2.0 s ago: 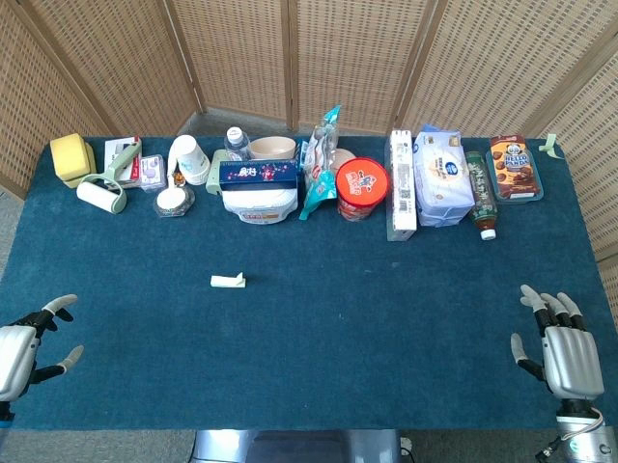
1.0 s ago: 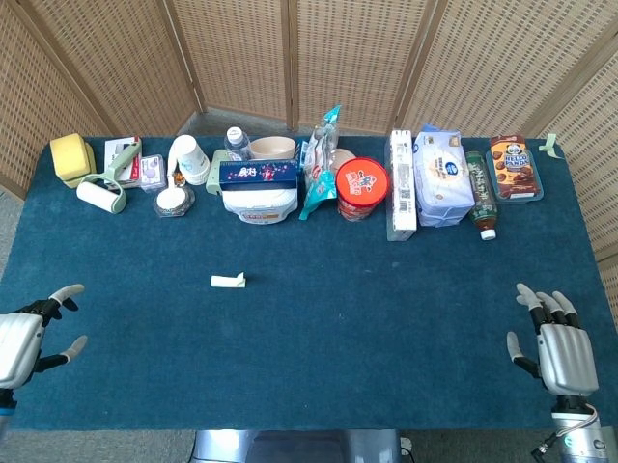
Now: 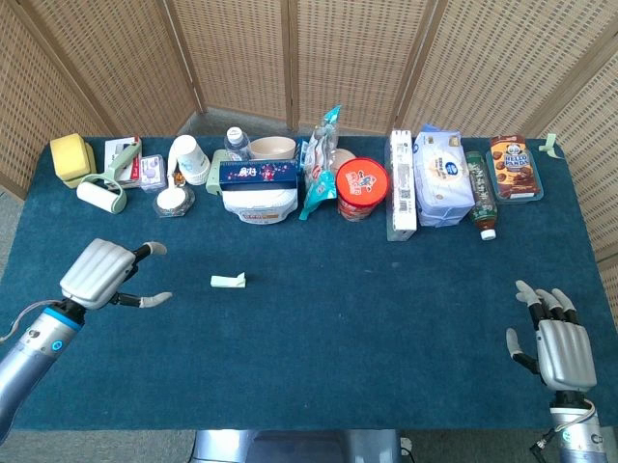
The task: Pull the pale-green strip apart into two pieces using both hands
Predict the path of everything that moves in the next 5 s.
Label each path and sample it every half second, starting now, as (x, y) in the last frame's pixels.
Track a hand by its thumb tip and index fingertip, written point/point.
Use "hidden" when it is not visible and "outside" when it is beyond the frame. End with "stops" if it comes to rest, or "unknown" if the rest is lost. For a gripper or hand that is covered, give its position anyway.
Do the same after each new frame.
pale-green layered strip: (228, 282) (228, 282) (228, 282) (228, 282) (228, 282) (228, 282) (228, 282) (228, 282) (229, 283) (226, 280) (210, 270)
thin pale-green strip piece: (233, 282) (233, 282) (233, 282) (233, 282) (233, 282) (233, 282) (233, 282) (233, 282) (235, 283) (238, 280) (235, 269)
left robot hand: (170, 294)/(164, 252) (168, 285)/(185, 252) (184, 287)/(199, 262) (201, 289)/(212, 267) (210, 291)/(219, 271) (211, 291)/(220, 272) (214, 291)/(222, 274) (215, 288)/(221, 276) (216, 287)/(221, 277) (214, 284)/(217, 275) (199, 277)/(199, 270)
right robot hand: (510, 330)/(518, 282) (510, 329)/(518, 281) (514, 331)/(523, 283) (517, 333)/(526, 285) (524, 336)/(536, 287) (530, 339)/(544, 288) (534, 340)/(549, 290) (538, 340)/(554, 290) (539, 341)/(556, 291) (537, 340)/(553, 290) (515, 334)/(527, 284)

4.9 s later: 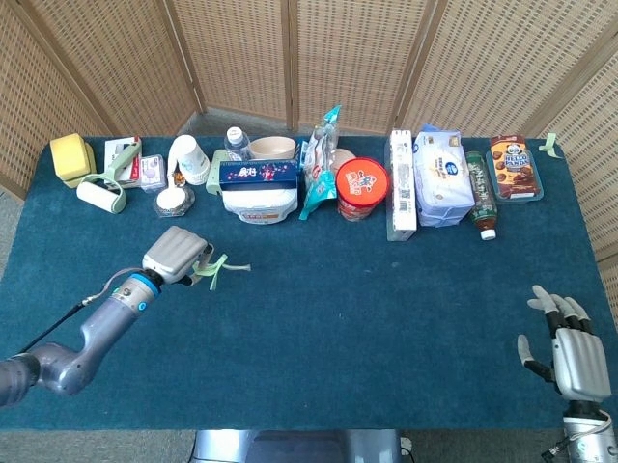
pale-green layered strip: (211, 269) (205, 275) (201, 274) (205, 272) (217, 274) (229, 276) (240, 275) (251, 274) (266, 272) (278, 271) (285, 273)
thin pale-green strip piece: (236, 267) (232, 274) (228, 273) (231, 271) (243, 275) (256, 278) (267, 279) (278, 277) (293, 275) (305, 273) (312, 275)
left robot hand: (200, 276)/(201, 269) (193, 281)/(192, 275) (190, 281)/(189, 274) (193, 280)/(192, 273) (206, 279)/(205, 272) (217, 280)/(217, 273) (228, 280)/(228, 273) (238, 278)/(239, 271) (253, 277)/(254, 269) (266, 276)/(267, 268) (274, 277)/(274, 270)
right robot hand: (521, 337)/(535, 287) (488, 323)/(496, 273) (487, 324)/(495, 274) (478, 322)/(486, 272) (453, 311)/(456, 272) (432, 302)/(429, 280) (410, 299)/(411, 271) (390, 297)/(391, 269) (363, 294)/(364, 267) (341, 292)/(342, 265) (333, 288)/(334, 266)

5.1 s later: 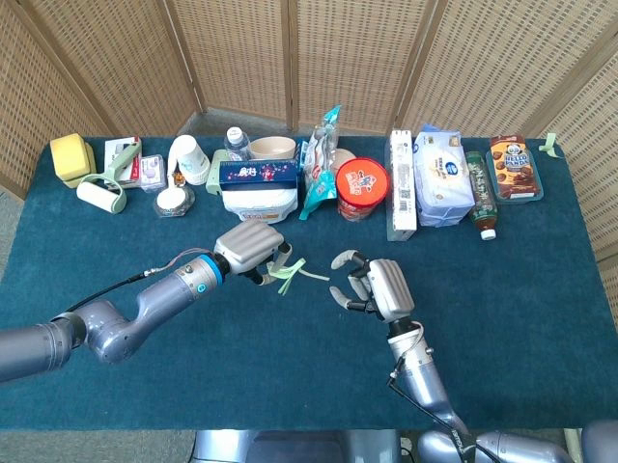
pale-green layered strip: (287, 273) (290, 272) (291, 274) (291, 274) (291, 274) (291, 274) (292, 275) (289, 274) (281, 272) (260, 271) (238, 276)
thin pale-green strip piece: (314, 276) (317, 275) (319, 276) (319, 274) (319, 274) (319, 274) (320, 274) (322, 271) (335, 258) (357, 272) (379, 298)
left robot hand: (275, 277)/(275, 270) (278, 276)/(278, 269) (280, 278)/(280, 271) (279, 278)/(279, 271) (279, 278)/(279, 271) (279, 278)/(279, 271) (280, 279)/(280, 271) (277, 277)/(277, 271) (269, 275)/(269, 268) (248, 274)/(249, 267) (226, 279)/(225, 273)
right robot hand: (331, 287)/(333, 266) (327, 287)/(330, 270) (325, 282)/(328, 269) (328, 278)/(328, 269) (326, 278)/(328, 273) (327, 278)/(330, 274) (327, 278)/(331, 274) (331, 276)/(335, 272) (339, 274)/(342, 270) (364, 284)/(367, 280) (391, 303)/(386, 283)

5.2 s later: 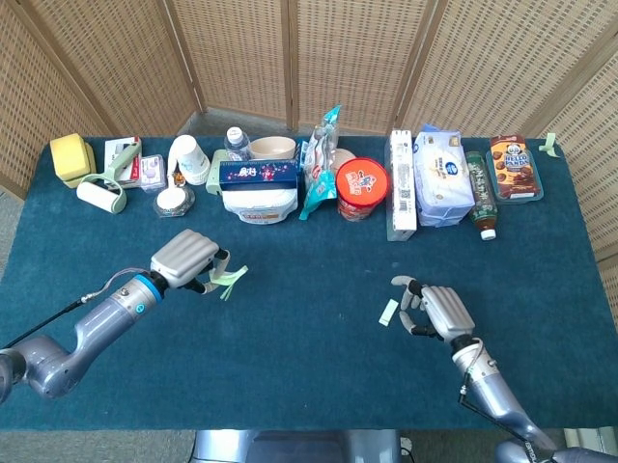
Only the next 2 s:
pale-green layered strip: (229, 280) (226, 282) (259, 292) stops
left robot hand: (217, 284)/(215, 277) (214, 285)/(213, 278) (224, 295)/(236, 258) (208, 298)/(215, 251) (151, 312)/(148, 261)
right robot hand: (402, 313)/(393, 283) (420, 309)/(416, 264) (422, 308)/(419, 261) (428, 307)/(425, 260) (443, 304)/(442, 257)

